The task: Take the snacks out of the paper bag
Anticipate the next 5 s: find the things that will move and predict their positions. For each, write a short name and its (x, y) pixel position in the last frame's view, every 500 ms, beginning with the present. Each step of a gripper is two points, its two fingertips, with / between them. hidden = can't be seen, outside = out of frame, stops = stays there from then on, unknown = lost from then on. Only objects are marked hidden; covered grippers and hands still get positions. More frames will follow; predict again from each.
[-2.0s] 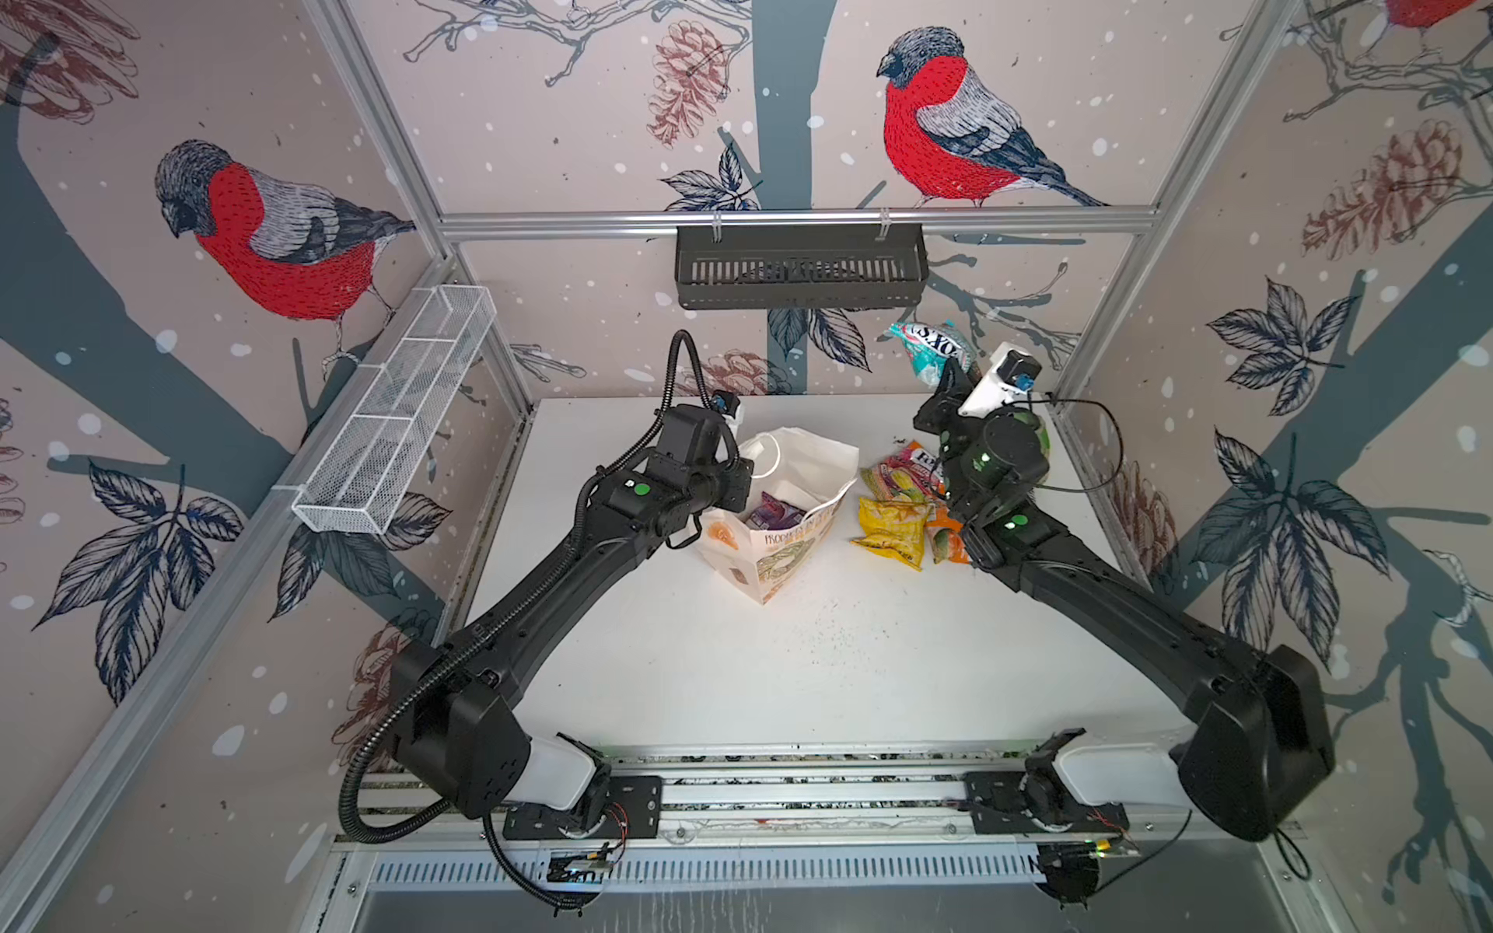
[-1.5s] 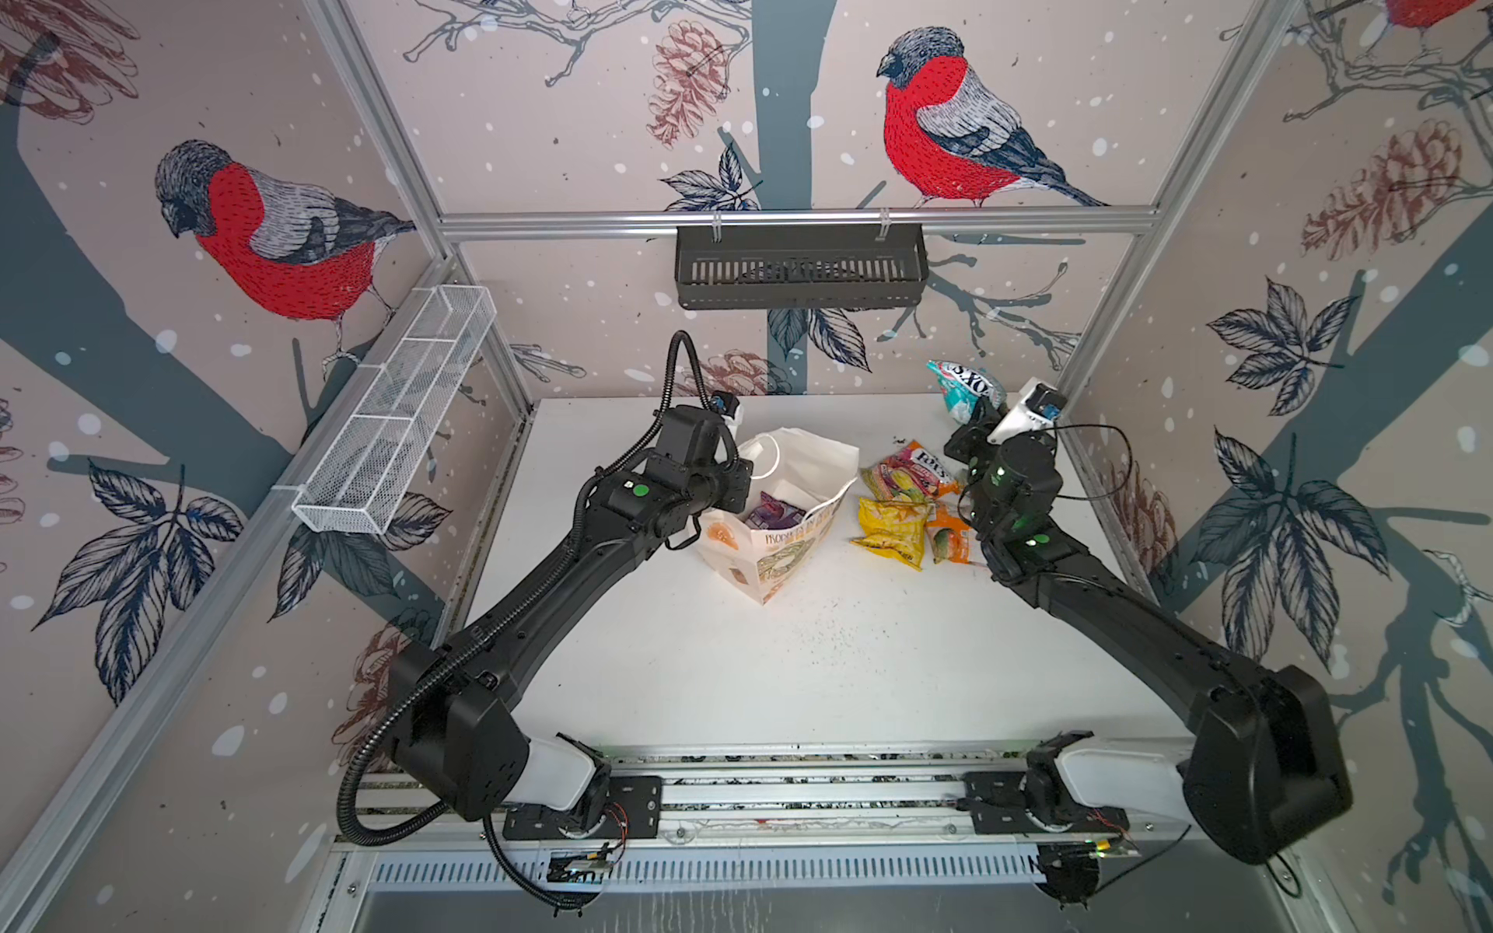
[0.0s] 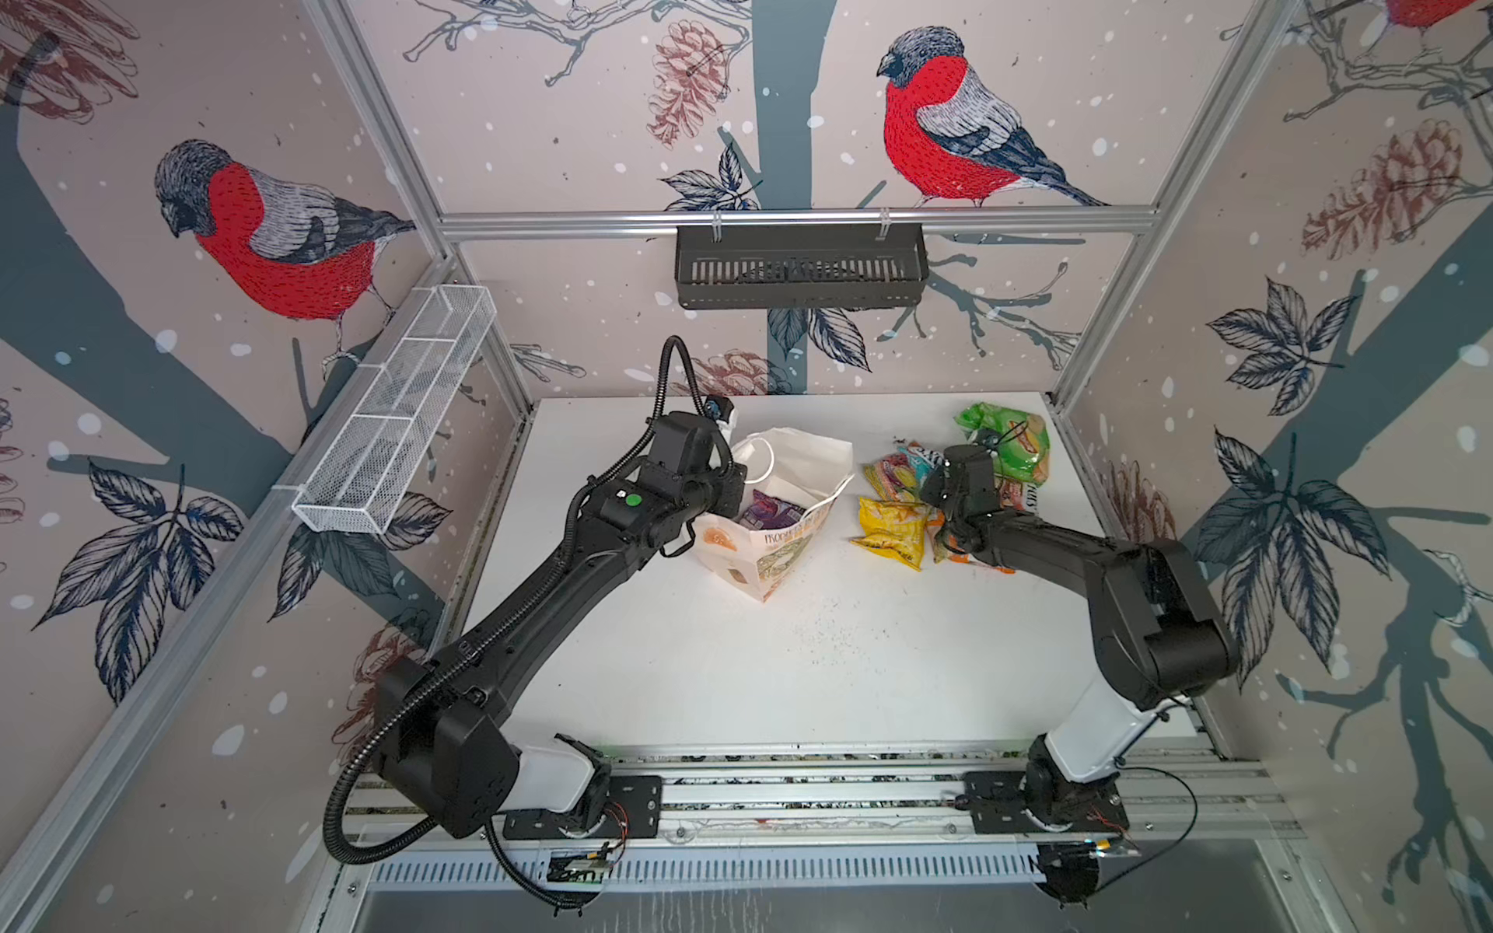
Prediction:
paper bag: (775, 513) (773, 513) (771, 512) (777, 509) (766, 518) (756, 525) (756, 525) (755, 525) (757, 523) (739, 484) (733, 471)
purple snack packet: (775, 515) (773, 515) (771, 515) (774, 518) (763, 531) (754, 539) (754, 539) (754, 539) (755, 539) (726, 495) (715, 487)
left gripper: (742, 485)/(737, 497) (740, 487)/(736, 498) (738, 487)/(734, 499) (740, 482)/(735, 494) (746, 464)/(741, 476) (749, 444)/(744, 455) (748, 436)/(742, 447) (745, 435)/(738, 444) (744, 432)/(737, 441) (738, 399)/(731, 408) (758, 397)/(751, 406)
right gripper: (928, 473)/(947, 462) (910, 458)/(932, 446) (895, 430)/(921, 429) (901, 432)/(914, 460) (905, 466)/(911, 506) (904, 478)/(915, 521) (912, 484)/(925, 528) (920, 492)/(935, 536) (923, 494)/(938, 541) (902, 490)/(920, 537) (872, 495)/(894, 544)

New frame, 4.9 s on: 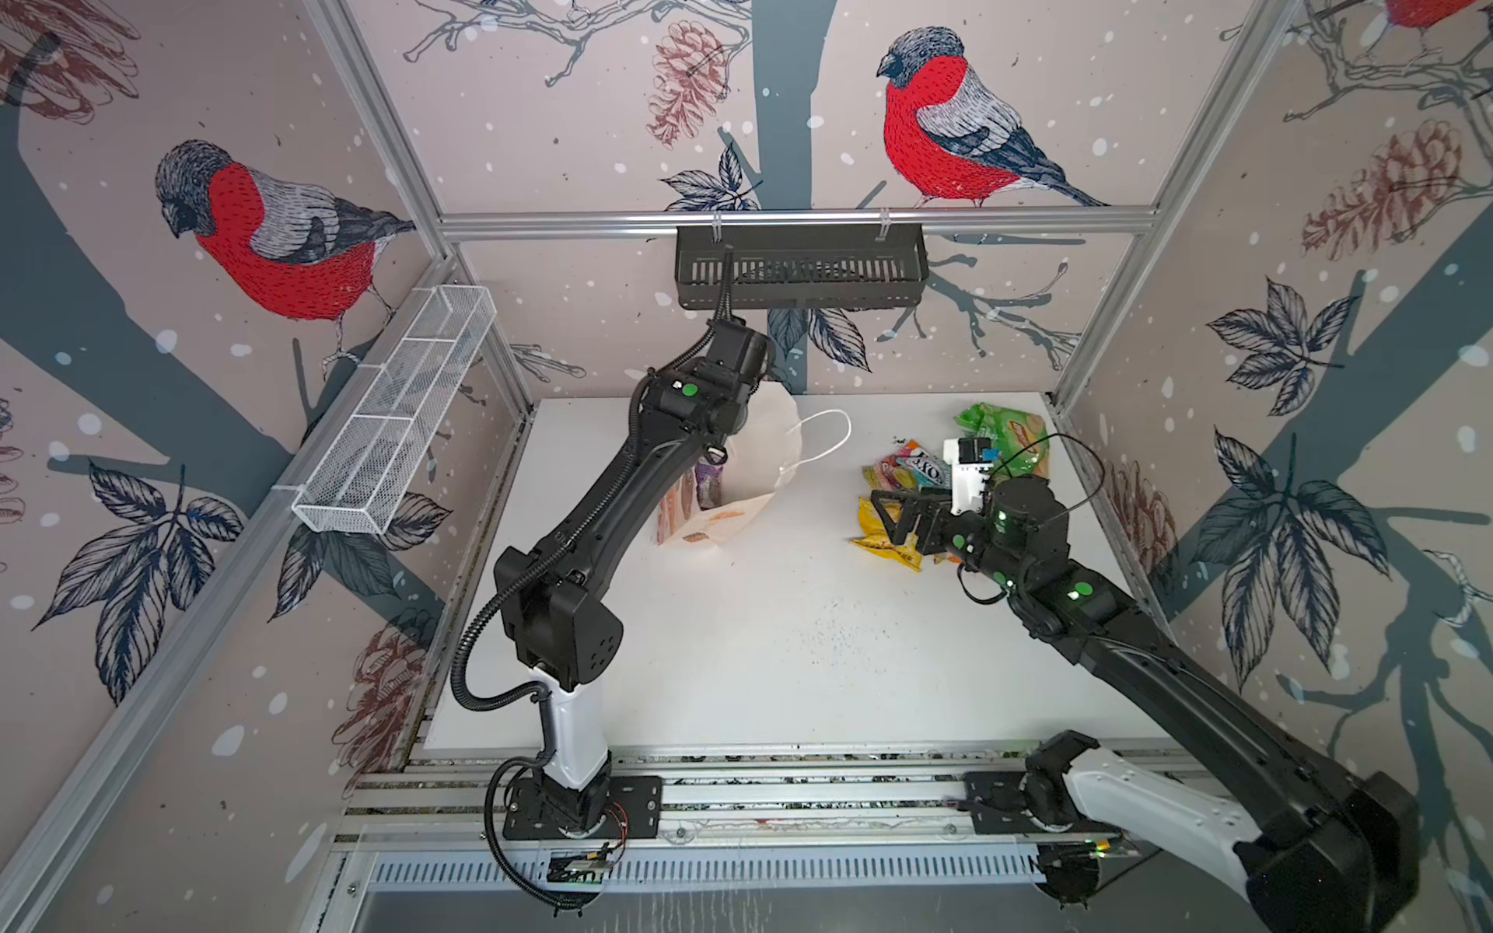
paper bag: (728, 466) (752, 488) (733, 464) (703, 448) (707, 478) (734, 508) (747, 539) (753, 562) (760, 573) (770, 576) (777, 577)
purple snack packet: (707, 483) (747, 502) hidden hidden hidden hidden hidden hidden hidden hidden hidden
left gripper: (751, 392)/(744, 401) (786, 418)/(777, 426) (763, 396)/(755, 404) (753, 396)/(745, 404) (802, 448)/(792, 455) (833, 473)/(823, 480) (842, 493)/(833, 500) (842, 515)/(833, 522) (837, 522)/(828, 529) (846, 523)/(837, 530) (856, 525)/(847, 532)
right gripper: (870, 492)/(893, 541) (877, 508)/(899, 557) (881, 517)/(902, 566) (882, 525)/(902, 573) (878, 536)/(899, 582) (854, 554)/(879, 598) (811, 578)/(839, 622) (777, 598)/(805, 641) (765, 604)/(790, 650) (767, 598)/(781, 648) (771, 582)/(777, 638)

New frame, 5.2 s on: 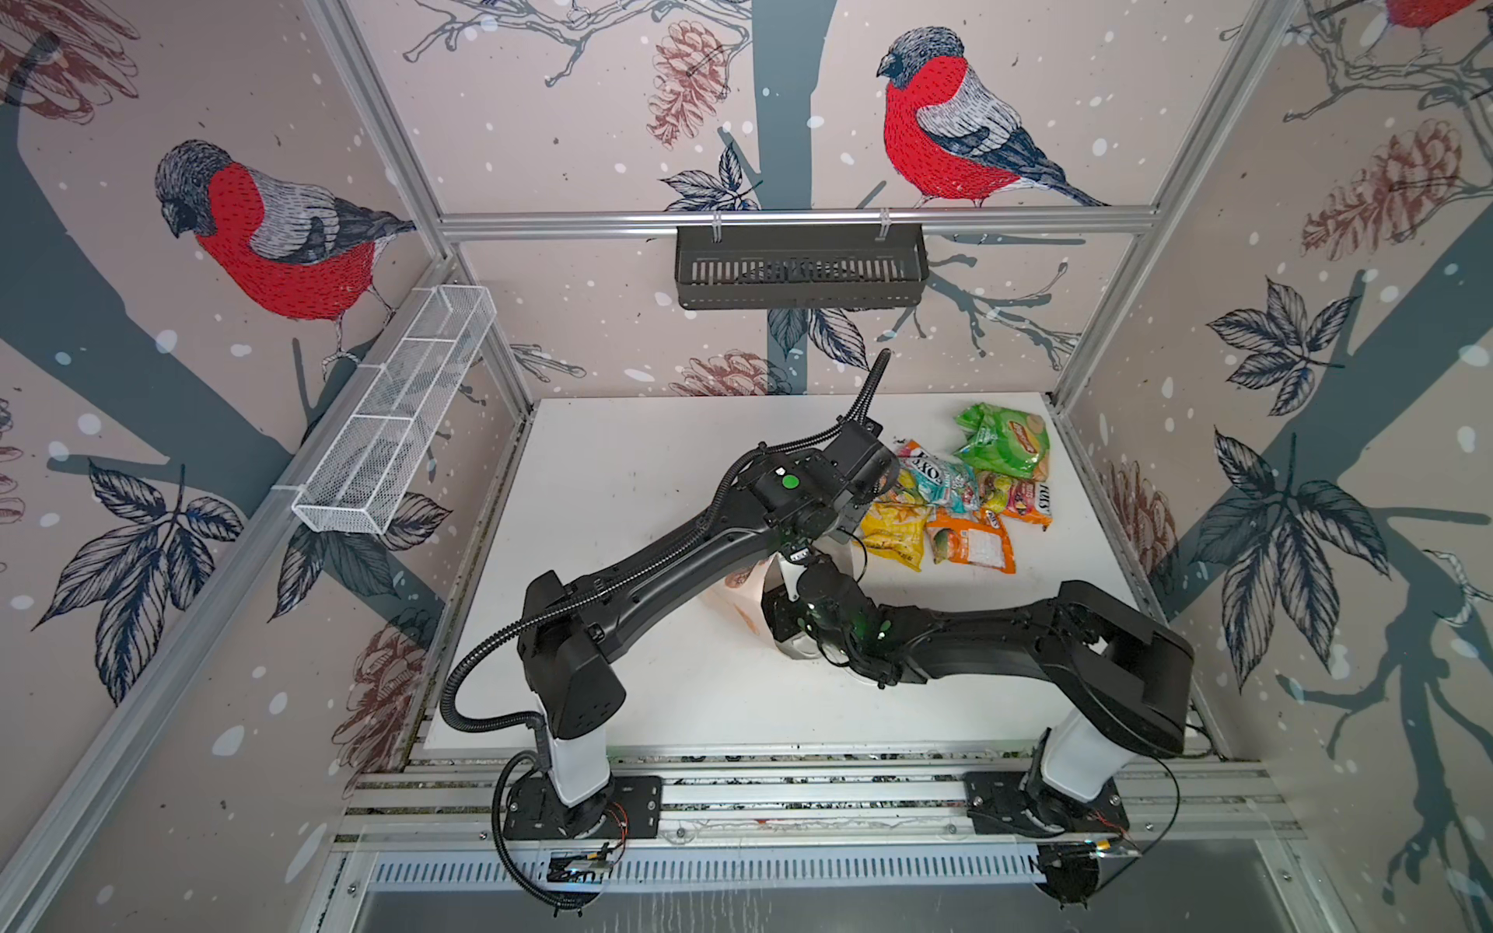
right gripper: (770, 578)/(777, 634) (771, 573)/(775, 622) (772, 568)/(773, 610) (776, 567)/(775, 603) (781, 567)/(779, 599) (781, 566)/(778, 599) (779, 565)/(774, 596) (778, 563)/(769, 594) stops

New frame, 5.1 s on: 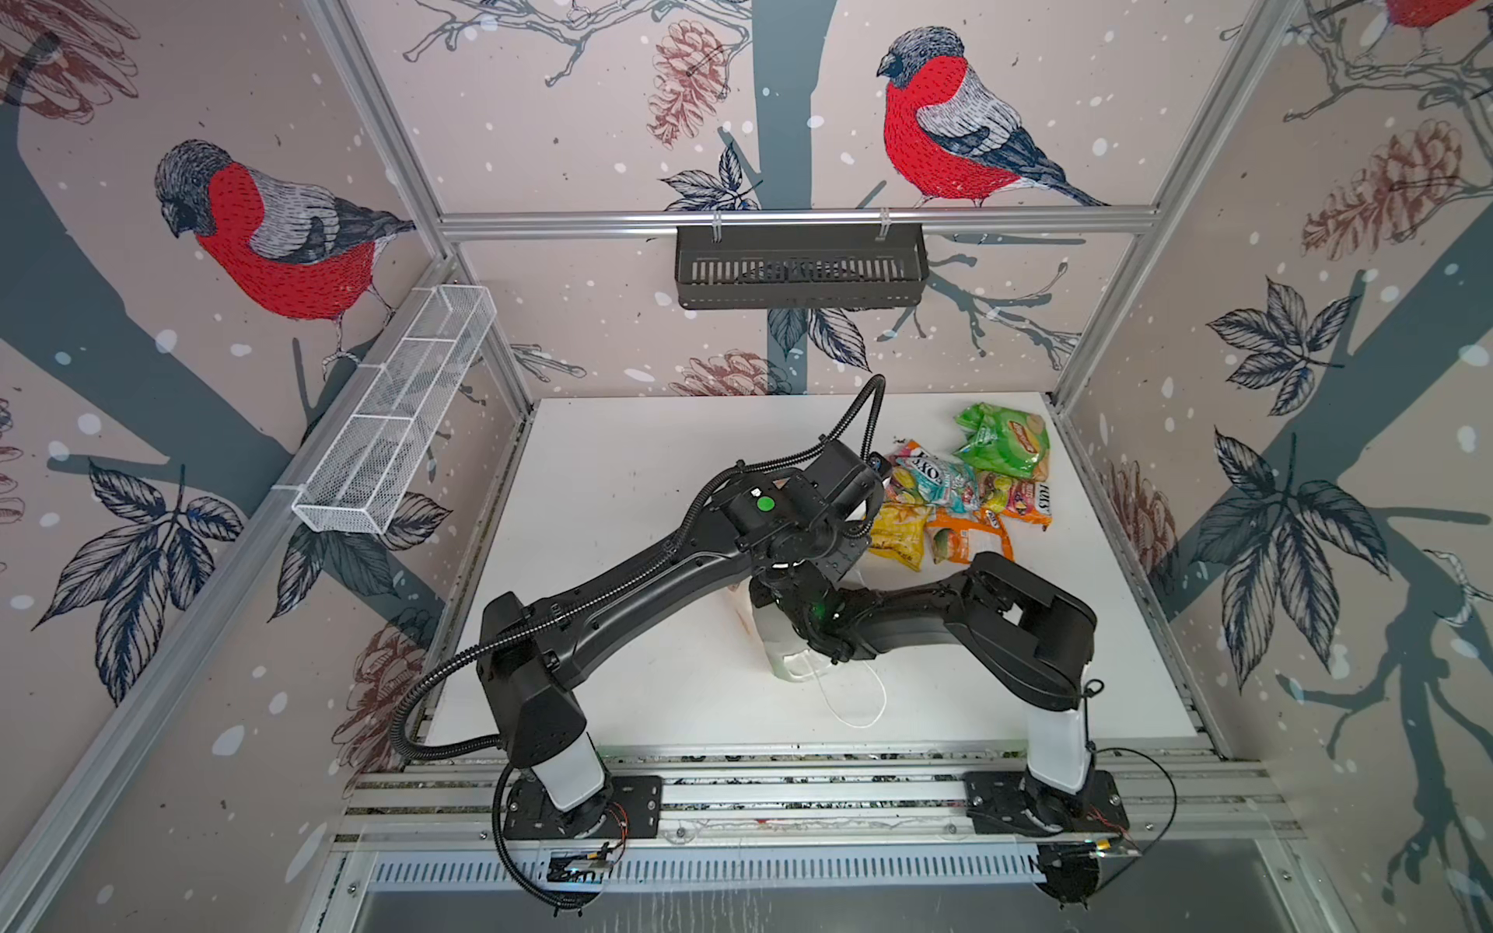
paper bag: (784, 588) (788, 583) (791, 578) (790, 581) (787, 584) (792, 574) (800, 572) (808, 570) (809, 561) (797, 548) (784, 537)
left gripper: (847, 550)/(837, 557) (849, 543)/(840, 550) (854, 543)/(844, 550) (852, 540)/(843, 547) (840, 534)/(831, 541) (845, 533)/(836, 540) (853, 539)/(843, 546) (860, 545)/(851, 552) (858, 545)/(849, 552) (843, 527)/(834, 534) (821, 503)/(812, 510)
right gripper: (772, 562)/(761, 590) (777, 553)/(763, 581) (779, 553)/(765, 581) (780, 557)/(765, 582) (786, 552)/(768, 575) (787, 544)/(769, 567) (794, 547)/(779, 566) (802, 549)/(789, 565) (803, 549)/(793, 561) (796, 540)/(789, 549) (789, 535)/(783, 544)

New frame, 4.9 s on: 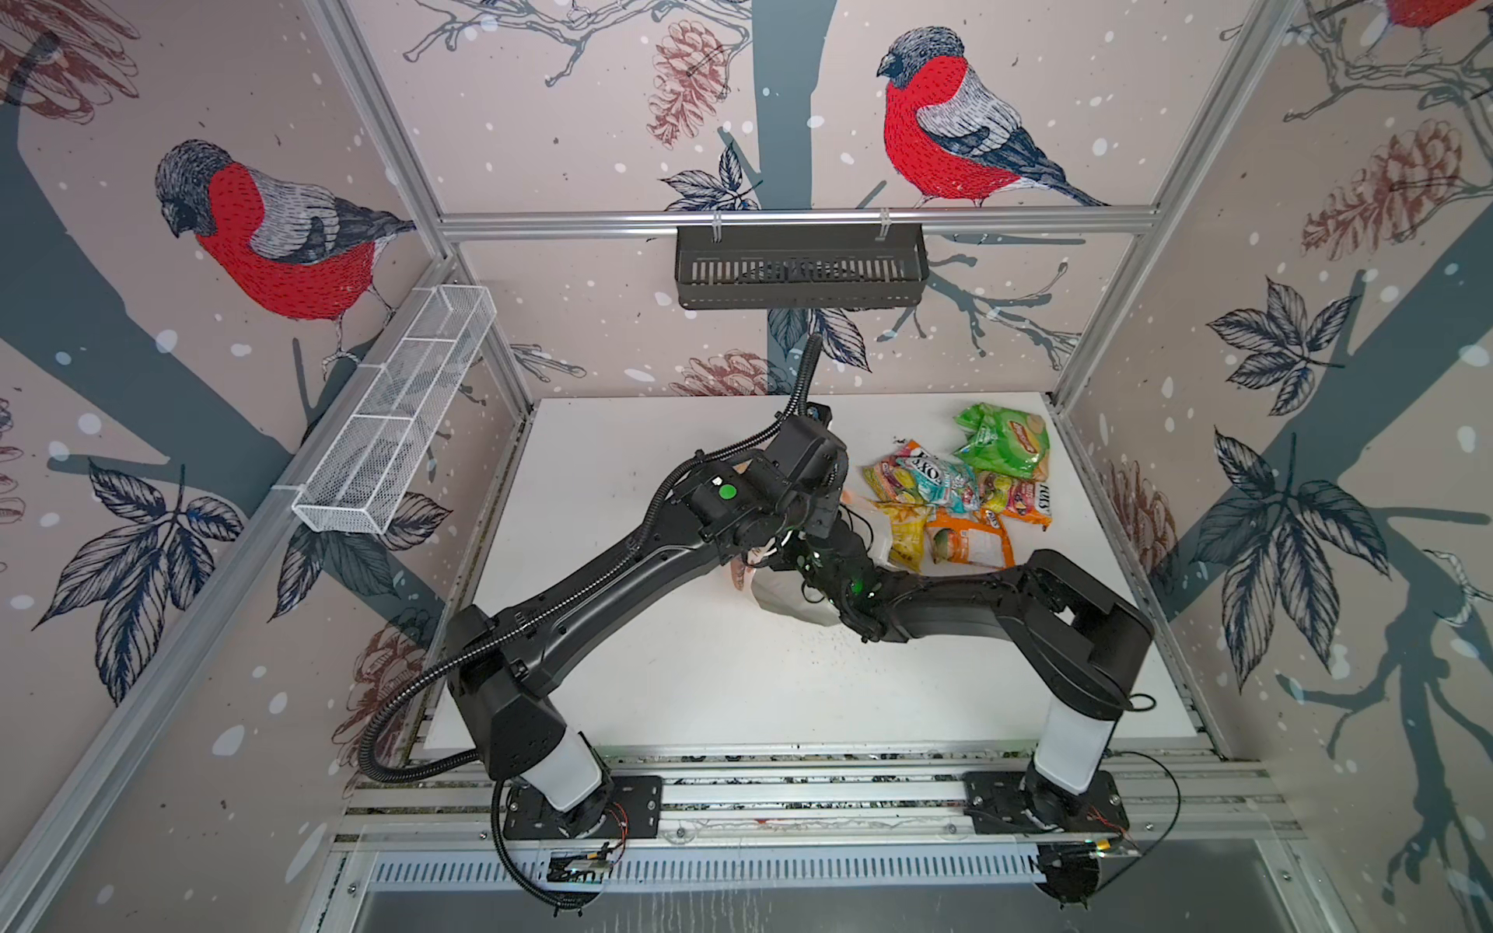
paper bag: (786, 539) (773, 528) (766, 516) (759, 498) (754, 474) (781, 444) (812, 418) (812, 421) (810, 415) (794, 416) (779, 417)
purple snack packet: hidden (768, 539) (789, 510) (830, 469) (931, 442) (966, 464) (981, 497) (969, 511) (955, 513) (943, 514) (932, 515)
left gripper: (828, 506)/(819, 513) (793, 491)/(784, 498) (773, 472)/(764, 479) (761, 445)/(754, 454) (751, 412)/(746, 424) (773, 379)/(770, 392) (801, 351)/(799, 364) (811, 356)/(808, 370) (831, 350)/(826, 381) (799, 365)/(792, 408) (767, 381)/(758, 434)
right gripper: (791, 534)/(784, 543) (782, 536)/(777, 548) (795, 517)/(790, 529) (839, 478)/(832, 488) (934, 447)/(927, 456) (969, 468)/(961, 477) (984, 499)/(974, 508) (978, 510)/(969, 520) (966, 503)/(957, 518) (953, 480)/(940, 500) (939, 456)/(923, 483)

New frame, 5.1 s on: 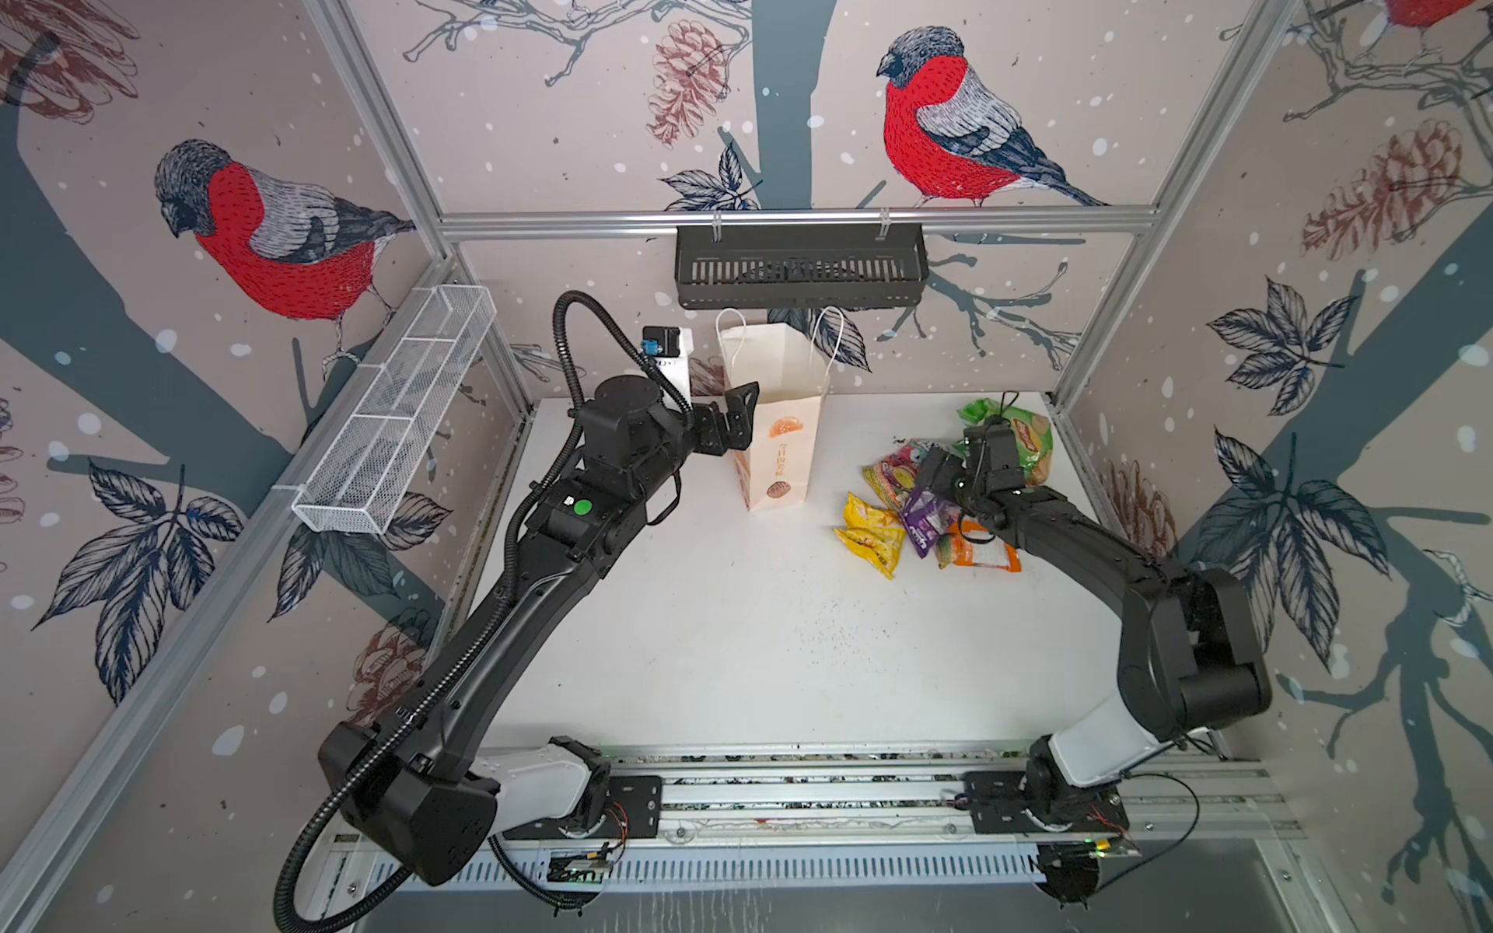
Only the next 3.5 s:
left gripper: (758, 385)/(749, 441) (679, 469)/(639, 483) (623, 513)/(583, 522) (623, 525)/(583, 534) (625, 534)/(588, 543) (624, 520)/(586, 529) stops
right gripper: (936, 450)/(919, 478) (961, 455)/(947, 485) (987, 508)/(966, 546) (1019, 523)/(991, 559) (1043, 532)/(1010, 567) (1030, 528)/(1001, 565) (1018, 517)/(993, 556) (1011, 512)/(987, 552)

